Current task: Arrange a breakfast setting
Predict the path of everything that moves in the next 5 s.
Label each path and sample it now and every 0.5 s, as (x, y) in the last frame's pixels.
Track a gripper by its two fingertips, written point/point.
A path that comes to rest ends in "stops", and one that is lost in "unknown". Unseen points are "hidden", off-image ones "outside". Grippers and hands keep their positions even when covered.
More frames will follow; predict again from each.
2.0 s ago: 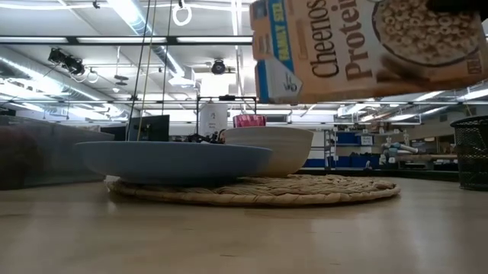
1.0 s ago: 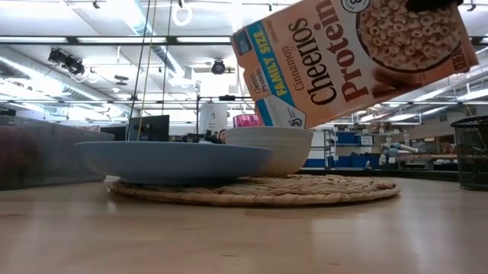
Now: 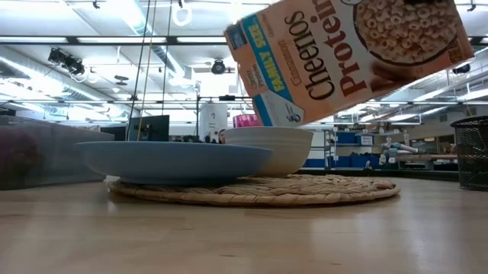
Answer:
Cheerios cereal box: (348, 46) (346, 44) (350, 45) (363, 40) (370, 23) (376, 7) hidden hidden hidden hidden hidden
robot's right gripper: outside/(380, 12) outside/(377, 6) outside/(381, 5) outside/(399, 11) outside/(417, 1) outside outside outside outside outside outside

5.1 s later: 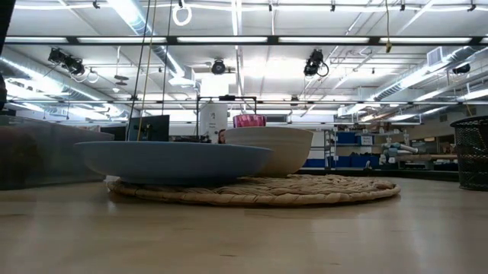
Cheerios cereal box: hidden hidden hidden (140, 70) (126, 85) (112, 102) (110, 106) (102, 104) (100, 102) (102, 102) (98, 101)
robot's left gripper: outside outside outside (154, 18)/(164, 13) (124, 77)/(138, 77) (110, 97)/(127, 98) (102, 90)/(125, 91) (80, 69)/(105, 66) (71, 59)/(97, 54) (82, 65)/(107, 60) (70, 47)/(95, 40)

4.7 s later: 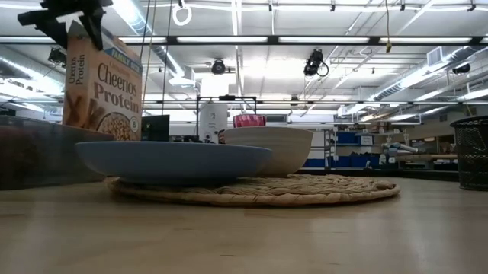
robot's left gripper: (77, 56)/(102, 50) (66, 48)/(92, 42) (96, 47)/(112, 43) (98, 40)/(121, 32) outside outside (113, 29)/outside (53, 81)/(28, 65) (33, 127)/outside (44, 127)/(20, 128) (49, 133)/(59, 134)

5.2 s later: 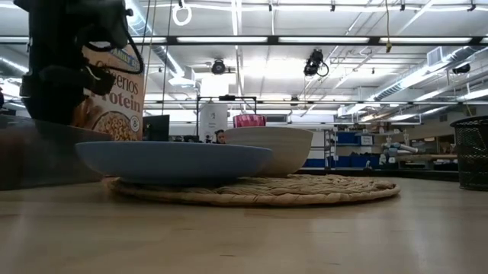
red apple: (8, 155) (5, 155) (2, 153) (9, 116) (99, 74) (190, 111) (204, 142) (202, 145) (198, 145) (195, 145) (194, 145)
robot's left gripper: (50, 140)/(62, 141) (34, 153)/(43, 157) (26, 163)/(29, 164) (45, 130)/(46, 130) (133, 46)/(134, 45) (203, 92)/(204, 92) (214, 129)/(216, 129) (209, 132)/(215, 131) (204, 117)/(214, 115) (202, 105)/(213, 100) (190, 34)/(197, 24)
robot's right gripper: outside outside outside outside outside outside outside outside outside outside/(291, 17) (244, 56)/(256, 64)

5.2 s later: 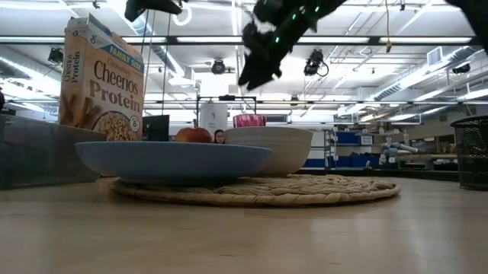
pink translucent cup: (249, 143) (249, 143) (249, 143) (291, 136) (315, 134) (313, 137) (311, 141) stops
robot's left gripper: (184, 14)/(189, 1) (181, 9)/outside (182, 8)/outside outside outside outside outside outside outside outside outside
robot's right gripper: (237, 80)/(246, 85) (238, 114)/(243, 114) (240, 121)/(240, 121) (288, 95)/(288, 95) (305, 114)/(305, 114) (300, 114)/(300, 114) (301, 114)/(301, 114) (301, 114)/(302, 114) (300, 119)/(301, 119) (287, 101)/(292, 101) (356, 32)/(356, 44)

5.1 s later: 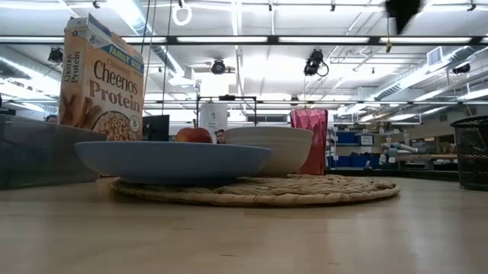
robot's right gripper: (392, 16)/(392, 32) outside outside outside outside outside outside outside outside outside outside

